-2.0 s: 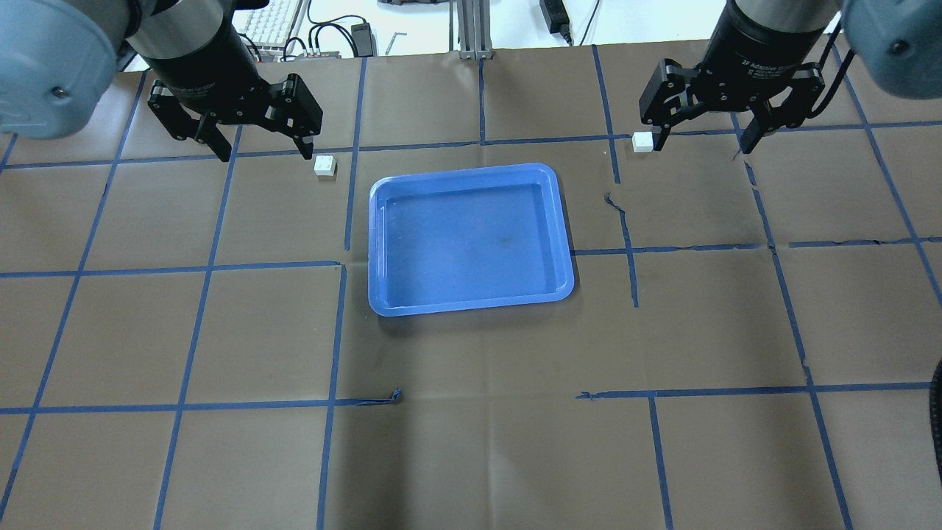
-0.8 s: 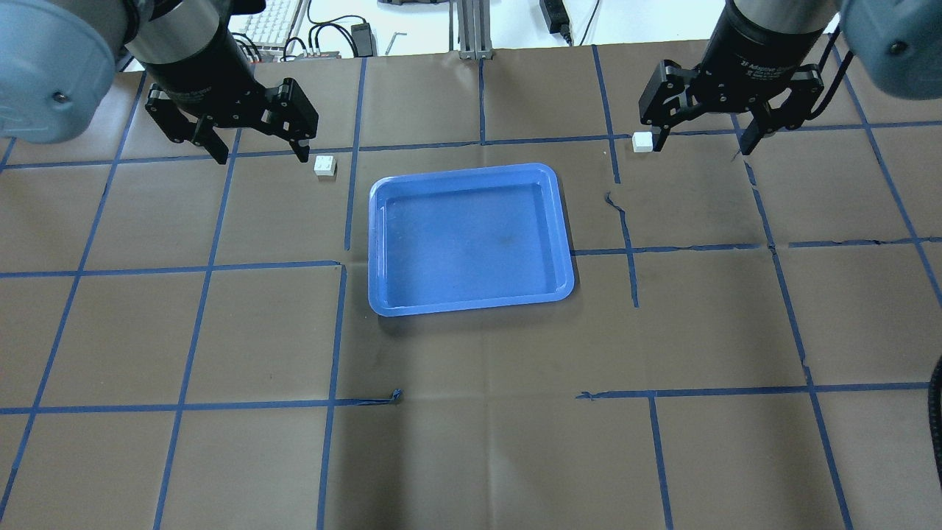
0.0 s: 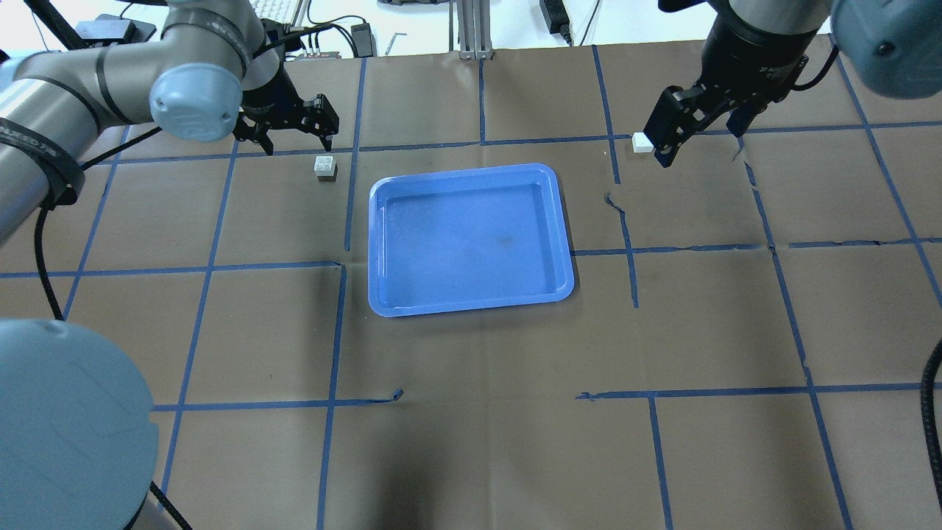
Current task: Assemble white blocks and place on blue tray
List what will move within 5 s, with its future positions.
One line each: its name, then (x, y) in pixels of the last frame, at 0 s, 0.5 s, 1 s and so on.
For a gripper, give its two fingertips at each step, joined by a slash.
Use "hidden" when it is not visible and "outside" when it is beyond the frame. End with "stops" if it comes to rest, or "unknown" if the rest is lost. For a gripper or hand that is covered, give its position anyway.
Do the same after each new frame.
small white block: (325, 166) (325, 166) (325, 166) (324, 165) (321, 160) hidden hidden hidden (454, 243) stops
robot's left gripper: (272, 147)/(325, 143) (289, 159)/(336, 159) (299, 167)/(343, 169) (309, 167)/(338, 169) (314, 161)/(330, 163) (352, 155)/(367, 163) (406, 185)/(413, 201) (444, 219)/(446, 237) (449, 236)/(450, 253) (449, 232)/(451, 258) (439, 204)/(443, 250)
robot's right gripper: (663, 159)/(729, 133) (670, 151)/(699, 101) (698, 94)/(694, 41) (706, 76)/(692, 29) (686, 108)/(675, 68) (666, 131)/(654, 92) (659, 151)/(648, 113) (651, 165)/(641, 129) (648, 160)/(641, 131) (645, 151)/(641, 136) (648, 143)/(644, 128)

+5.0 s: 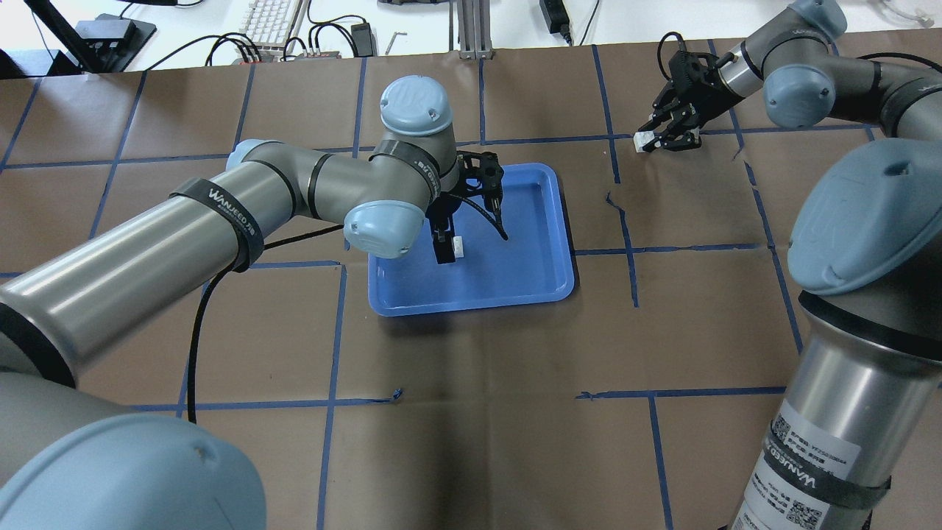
small white block: (645, 141) (656, 112) (650, 125) (598, 162) (518, 197) (483, 230) (471, 241) stops
robot's left gripper: (439, 204)/(443, 250) (403, 174)/(409, 225) (330, 163)/(349, 215) (273, 172)/(324, 205) (239, 163)/(311, 164) (218, 161)/(291, 156) stops
robot's right gripper: (648, 143)/(644, 128) (657, 121)/(654, 104) (646, 141)/(643, 124) (575, 179)/(575, 161) (507, 215)/(508, 197) (480, 239)/(481, 221) (470, 250)/(471, 232) stops

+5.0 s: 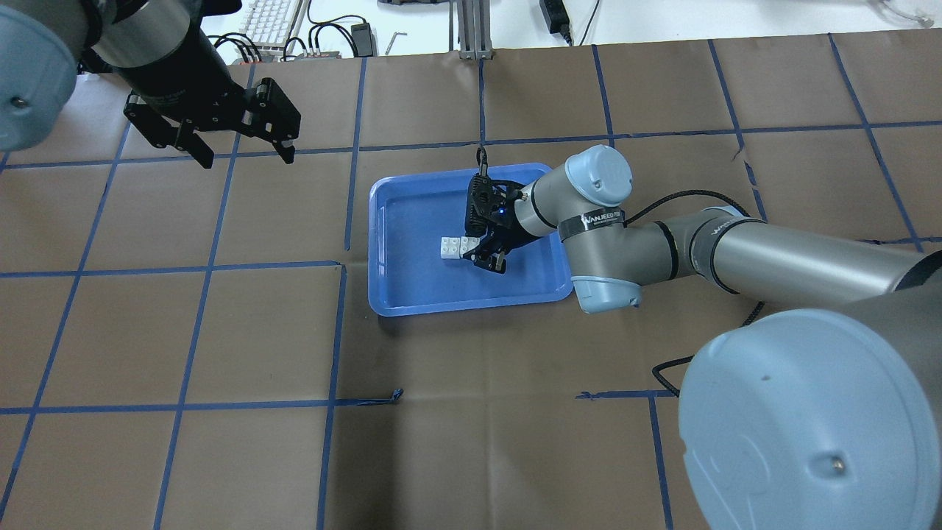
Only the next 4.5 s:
robot's right gripper: (469, 256)/(470, 239) (467, 257)/(469, 239) (467, 257)/(469, 240) (467, 261)/(469, 237) (468, 263)/(471, 225) (476, 240)/(483, 193) (532, 199)/(543, 153) (608, 185)/(633, 143) (649, 180)/(705, 152) (667, 176)/(745, 165)

